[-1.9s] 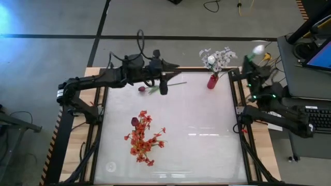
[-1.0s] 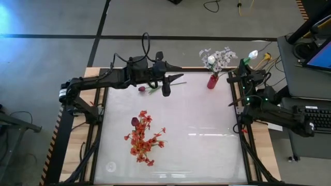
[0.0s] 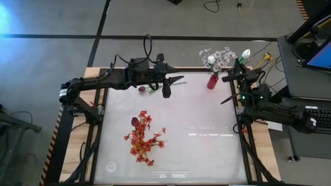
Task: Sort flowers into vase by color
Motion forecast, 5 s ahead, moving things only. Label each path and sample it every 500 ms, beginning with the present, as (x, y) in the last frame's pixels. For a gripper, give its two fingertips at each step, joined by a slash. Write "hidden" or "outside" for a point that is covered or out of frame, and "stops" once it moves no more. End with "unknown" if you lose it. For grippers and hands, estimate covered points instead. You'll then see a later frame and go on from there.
robot's left gripper: (182, 71)/(183, 76) (182, 71)/(183, 76) (182, 71)/(183, 76) (182, 71)/(183, 76) (184, 74)/(185, 79) (203, 77)/(204, 82) (202, 84)/(203, 88) (202, 85)/(202, 89) (202, 81)/(202, 84) (202, 79)/(203, 83) (203, 75)/(205, 83)

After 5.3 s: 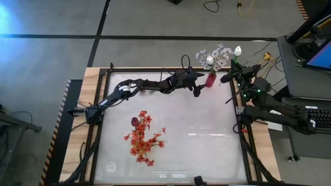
robot's left gripper: (205, 75)/(208, 84) (209, 74)/(212, 83) (208, 75)/(212, 82) (210, 73)/(214, 81) (210, 73)/(214, 79) (210, 74)/(214, 80) (212, 77)/(215, 82) stops

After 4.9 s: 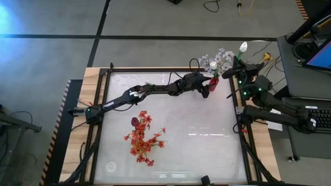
robot's right gripper: (229, 57)/(229, 57) (227, 57)/(227, 57) (228, 57)/(228, 57) (228, 58)/(229, 58) (229, 58)/(229, 58) (234, 57)/(234, 57) (229, 55)/(229, 55) (230, 53)/(230, 53) (232, 54)/(233, 53) (234, 53)/(234, 53) (236, 54)/(236, 54)

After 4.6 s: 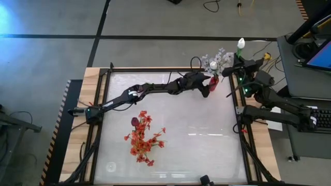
white tulip: (236, 57) (238, 59) (240, 61) (241, 63) (241, 65) (243, 67) (244, 69) (244, 69) (244, 69) (246, 68) (246, 66)
robot's left gripper: (211, 77)/(215, 84) (210, 79)/(214, 86) (210, 80)/(214, 87) (210, 81)/(213, 88) (206, 81)/(209, 88) (206, 82)/(209, 89) (208, 82)/(211, 89) (206, 85)/(209, 93) (203, 80)/(206, 88) (205, 80)/(208, 87) (206, 79)/(209, 86)
robot's right gripper: (234, 53)/(235, 53) (236, 54)/(236, 54) (233, 57)/(234, 57) (235, 60)/(236, 59) (234, 61)/(234, 61) (235, 64)/(235, 64) (237, 66)/(237, 66) (237, 66)/(237, 66) (238, 66)/(238, 65) (240, 64)/(241, 64) (242, 63)/(242, 63)

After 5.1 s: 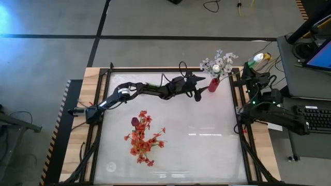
white tulip: (246, 66) (245, 66) (245, 66) (244, 66) (240, 66) (237, 66) (235, 66) (231, 67) (228, 69) (227, 70) (226, 72)
robot's left gripper: (206, 78)/(209, 86) (208, 79)/(212, 87) (212, 79)/(216, 87) stops
robot's right gripper: (241, 62)/(241, 62) (240, 61)/(240, 61) (240, 61)/(240, 61) (239, 62)/(239, 62) (235, 61)/(235, 61) (232, 61)/(232, 61) (229, 63)/(229, 63) (225, 66)/(225, 66) (223, 67)/(224, 67) (222, 68)/(223, 68) (220, 71)/(223, 69)

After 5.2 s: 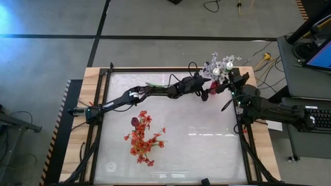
robot's right gripper: (219, 73)/(223, 71) (222, 72)/(222, 72) (221, 73)/(221, 73) (219, 75)/(219, 75) (219, 75)/(219, 75) (218, 76)/(220, 74) (217, 76)/(222, 73) (219, 75)/(224, 72) (221, 73)/(227, 71) (223, 73)/(228, 70) (224, 72)/(229, 69)

